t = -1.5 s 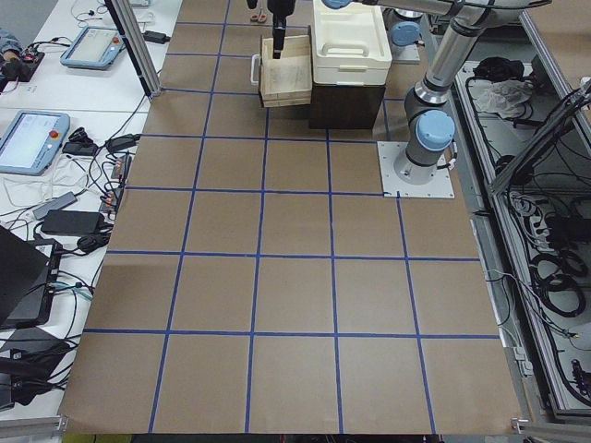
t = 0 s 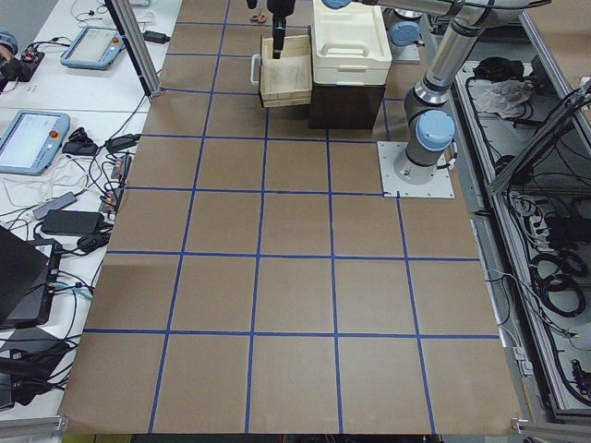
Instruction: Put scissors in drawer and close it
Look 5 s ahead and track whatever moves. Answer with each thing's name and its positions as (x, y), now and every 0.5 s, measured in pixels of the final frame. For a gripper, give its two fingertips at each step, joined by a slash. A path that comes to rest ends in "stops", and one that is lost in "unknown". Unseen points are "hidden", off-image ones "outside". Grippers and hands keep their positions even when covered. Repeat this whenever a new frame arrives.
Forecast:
robot's right gripper: outside outside outside outside outside outside (271, 5)/(254, 5) (271, 9)/(255, 9) (271, 10)/(255, 11) (271, 11)/(257, 12) (267, 10)/(262, 11)

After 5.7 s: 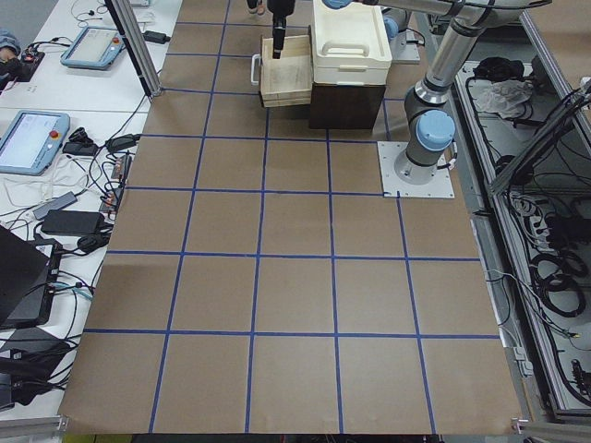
orange-handled scissors: (258, 8) (258, 11) (258, 14) (261, 20) (270, 38) (280, 57) (284, 68) (284, 73) (283, 76) stops
robot's right gripper: (264, 2)/(259, 3) outside outside (265, 14)/(259, 15) (278, 34)/(271, 34) (287, 54)/(280, 54) (290, 67)/(283, 68) (290, 70)/(284, 71) (294, 69)/(279, 69) (287, 56)/(266, 49) (274, 33)/(261, 21)

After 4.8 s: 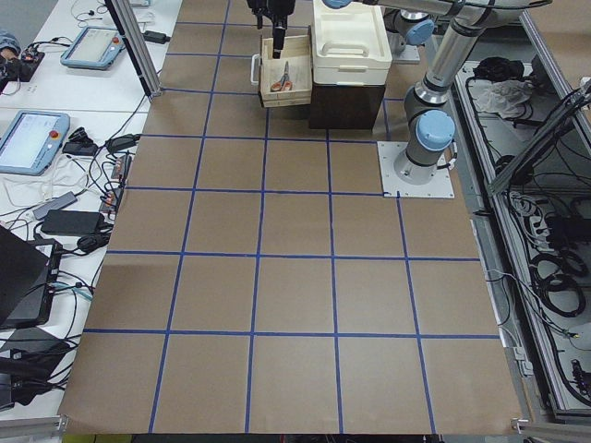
orange-handled scissors: (283, 79) (283, 79) (283, 79) (283, 79) (283, 79) (283, 79) (283, 79) (288, 78) (303, 78) hidden hidden
wooden drawer with white handle: (284, 70) (284, 70) (284, 70) (284, 70) (284, 70) (284, 70) (284, 70) (291, 69) (309, 68) (318, 68) (327, 68)
robot's left gripper: (276, 58)/(276, 40) (276, 59)/(276, 40) (266, 62)/(264, 44) (249, 62)/(248, 44) (237, 65)/(238, 49) (235, 77)/(237, 61) (239, 83)/(241, 68) (254, 83)/(255, 68) (273, 78)/(272, 63) (294, 82)/(294, 68) (299, 80)/(298, 65)
robot's right gripper: (278, 41)/(262, 31) (268, 17)/(262, 4) outside outside outside stops

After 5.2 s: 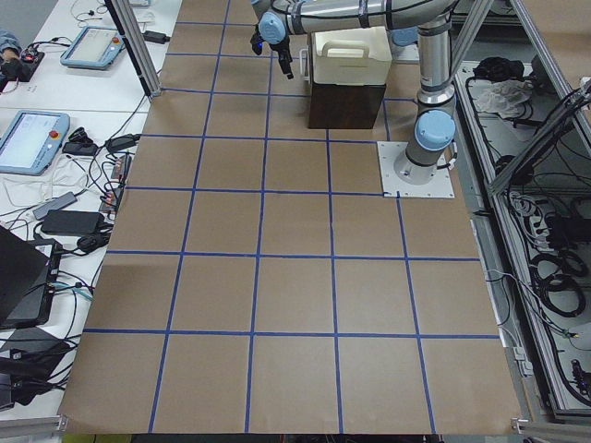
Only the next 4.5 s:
robot's left gripper: (290, 78)/(290, 63) (272, 58)/(272, 43) (279, 37)/(280, 21) (288, 41)/(288, 25) (289, 41)/(288, 25) (289, 41)/(288, 25) (290, 41)/(289, 25) (288, 42)/(289, 25) (286, 46)/(287, 30) (285, 50)/(286, 33)

